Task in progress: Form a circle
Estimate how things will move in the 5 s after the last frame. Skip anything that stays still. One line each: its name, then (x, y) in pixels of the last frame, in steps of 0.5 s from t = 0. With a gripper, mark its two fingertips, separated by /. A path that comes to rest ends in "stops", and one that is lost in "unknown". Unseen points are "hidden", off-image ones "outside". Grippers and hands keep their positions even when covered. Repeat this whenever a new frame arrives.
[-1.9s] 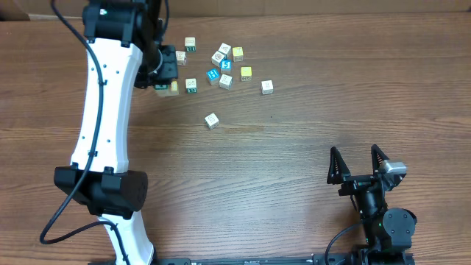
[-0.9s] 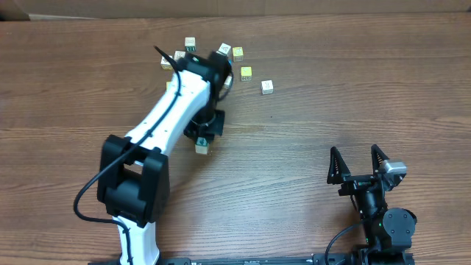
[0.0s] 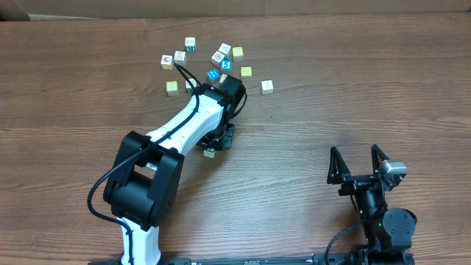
robot's left gripper: (208, 146)/(214, 147) (202, 147)/(216, 150) (205, 148)/(212, 150) (204, 142)/(216, 145) (206, 143)/(213, 145) (208, 140)/(215, 142) (207, 137)/(215, 140) (204, 136)/(218, 141) (203, 137)/(218, 142) (201, 138)/(219, 144) (200, 129)/(225, 136)

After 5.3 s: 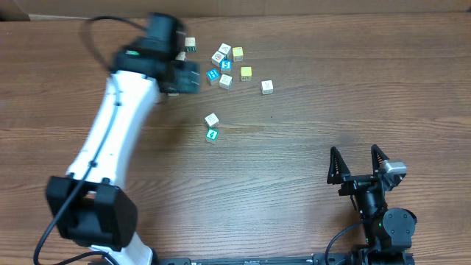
robot's left gripper: (158, 83)/(189, 80) (95, 93)/(125, 74) stops
robot's right gripper: (335, 149)/(371, 145) (335, 149)/(371, 145) (335, 149)/(371, 145) (335, 149)/(371, 145) (335, 149)/(371, 145) (324, 154)/(358, 141) (340, 132)/(378, 119) (345, 42)/(386, 45) (287, 38)/(322, 40) (279, 45)/(296, 45) (262, 71)/(286, 67)

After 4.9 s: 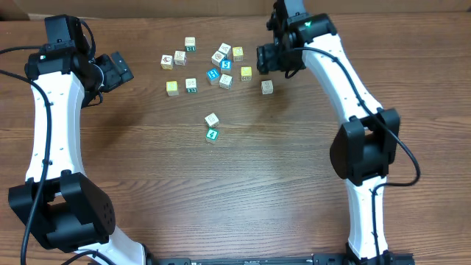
white picture block: (267, 87) (267, 87) (271, 87) (276, 96) (278, 101) (278, 101) hidden hidden hidden (258, 114) hidden
robot's right gripper: (261, 67)/(286, 64) (265, 80)/(283, 78) (265, 85)/(282, 82) (272, 93)/(281, 92) (269, 85)/(281, 82) (272, 84)/(290, 78) (273, 96)/(289, 90) (275, 97)/(290, 91) (279, 100)/(286, 98) (266, 101)/(273, 98) (243, 123)/(250, 120)

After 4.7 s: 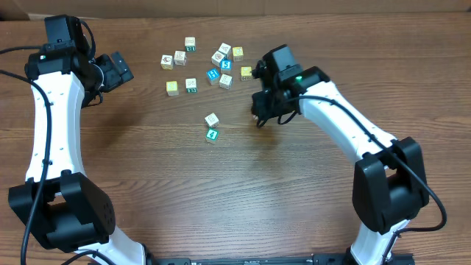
white picture block: (258, 114) hidden hidden hidden hidden hidden hidden (230, 133) stops
robot's right gripper: (256, 111)/(263, 109) (237, 128)/(244, 124) (235, 129)/(242, 126) (230, 135)/(238, 131) (228, 139)/(241, 131) (231, 139)/(245, 131) (233, 140)/(244, 133) (233, 139)/(240, 135) stops

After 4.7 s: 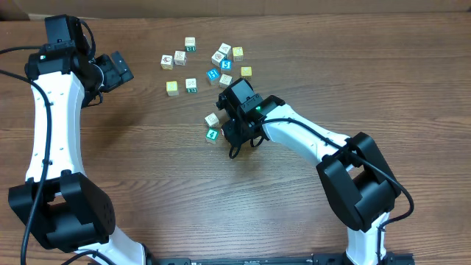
robot's right gripper: (230, 137)/(237, 133) (230, 139)/(237, 134) (229, 139)/(236, 135) (229, 139)/(236, 135) (229, 139)/(236, 135) (229, 139)/(236, 134) (229, 139)/(236, 134) (228, 139)/(235, 134) (227, 140)/(237, 134) (226, 142)/(237, 134) (232, 125)/(242, 118)

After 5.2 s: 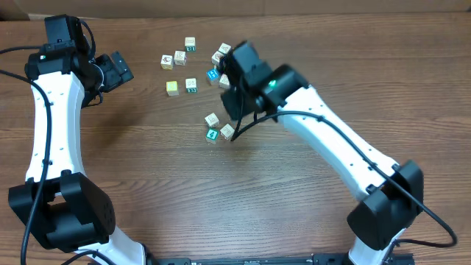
robot's right gripper: (233, 100)/(237, 98) (257, 79)/(257, 79) (252, 106)/(252, 106) (243, 117)/(243, 117) (238, 116)/(238, 116) (234, 87)/(243, 87) (230, 50)/(250, 53) (215, 71)/(247, 74) (233, 72)/(265, 77) (256, 64)/(289, 72) (256, 64)/(288, 72)

